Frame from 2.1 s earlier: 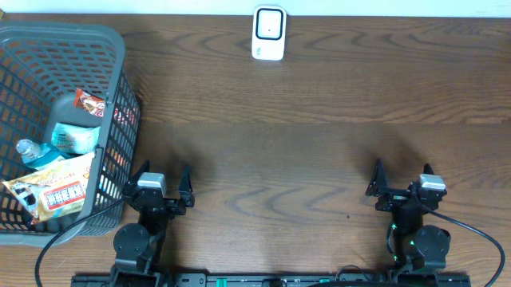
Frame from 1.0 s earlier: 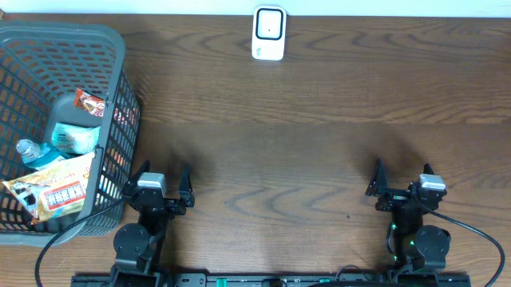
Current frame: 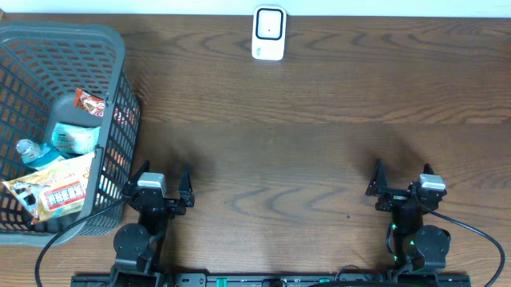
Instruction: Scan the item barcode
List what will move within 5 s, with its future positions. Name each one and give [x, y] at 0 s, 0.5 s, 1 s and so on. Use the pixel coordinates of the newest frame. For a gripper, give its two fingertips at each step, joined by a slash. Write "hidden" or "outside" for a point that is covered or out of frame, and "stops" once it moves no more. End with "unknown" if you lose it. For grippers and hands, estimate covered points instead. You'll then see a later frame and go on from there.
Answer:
robot's left gripper: [148, 162]/[185, 165] [148, 162]/[185, 165] [148, 162]/[185, 165] [148, 162]/[185, 165] [148, 162]/[185, 165] [162, 150]/[201, 169] [96, 171]/[159, 202] [55, 29]/[120, 25] [25, 74]/[85, 64] outside/[40, 81] [1, 172]/[7, 135]

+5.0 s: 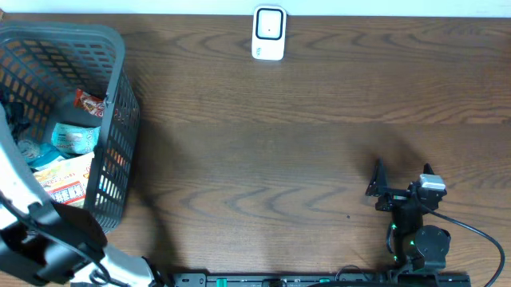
blue mouthwash bottle: [42, 155] [42, 155] [36, 144] [29, 131] [22, 117] [44, 78] [134, 101] [224, 123] [249, 130] [257, 132] [257, 132]
robot's left gripper: [1, 172]/[7, 135] [26, 178]/[30, 144] [41, 173]/[41, 154] [38, 169]/[41, 157] [3, 138]/[3, 122] [38, 97]/[37, 80] [168, 94]/[176, 82] [220, 118]/[232, 109] [245, 122]/[258, 117] [247, 129]/[256, 120] [246, 133]/[253, 122]

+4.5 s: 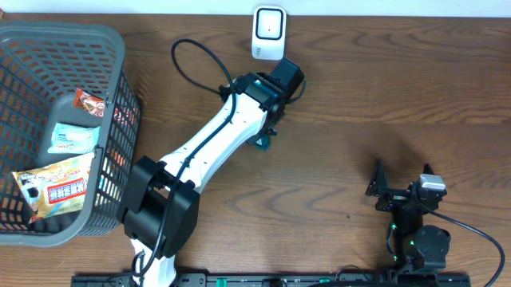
robot's left gripper: [247, 129]/[256, 120] [246, 133]/[253, 122] [243, 138]/[254, 118] [239, 142]/[259, 111] [237, 133]/[261, 104] [197, 92]/[233, 61] [7, 152]/[23, 97] [50, 189]/[58, 148] [76, 204]/[83, 167] [75, 215]/[80, 177] [82, 196]/[83, 193]

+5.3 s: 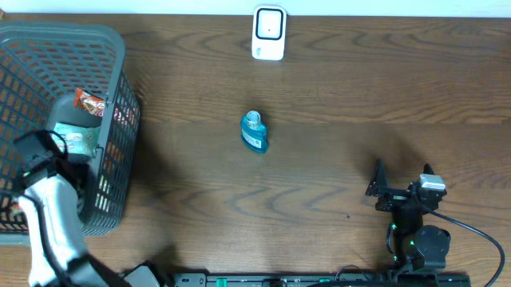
yellow snack bag: [59, 190] [20, 118] [155, 91] [291, 64] [301, 116] [309, 146] [309, 153] stops
robot's left gripper: [74, 191]/[74, 188] outside [133, 55]/[134, 53] [295, 75]/[299, 74] [294, 129]/[297, 129] [296, 155]/[306, 156] [279, 158]/[301, 161] [293, 154]/[321, 158] [218, 115]/[268, 119] [47, 141]/[86, 101] [54, 180]/[63, 134]

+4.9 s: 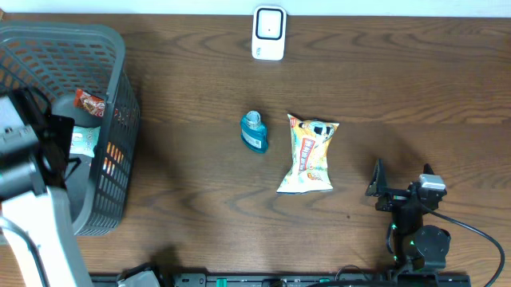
small orange box: [113, 159] [113, 159] [112, 160] [108, 165] [107, 168] [105, 170] [105, 170] [103, 169] [102, 169] [100, 168] hidden
robot's left gripper: [43, 179]/[53, 131] [80, 190]/[96, 153] [96, 181]/[119, 150] [103, 185]/[120, 161] [95, 175]/[105, 161] [50, 171]/[70, 136] [71, 182]/[93, 145] [80, 184]/[102, 151] [83, 179]/[98, 156] [89, 169]/[92, 164] [86, 167]/[88, 165]

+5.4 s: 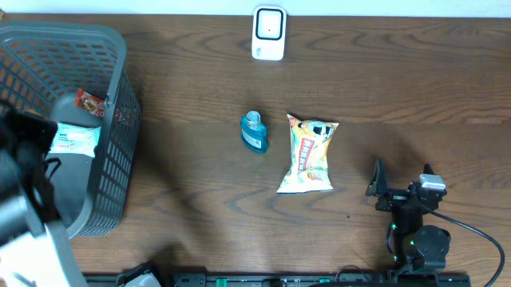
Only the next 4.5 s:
small orange box: hidden hidden [222, 136] [235, 149] hidden hidden hidden hidden hidden [261, 169]
robot's left gripper: [25, 128]/[27, 124] [103, 83]/[105, 80] [193, 121]/[196, 119] [229, 146]/[231, 144] [242, 161]/[245, 159] [252, 168]/[255, 167] [250, 167]/[264, 159] [245, 172]/[260, 163] [204, 150]/[239, 131] [42, 137]/[65, 89]

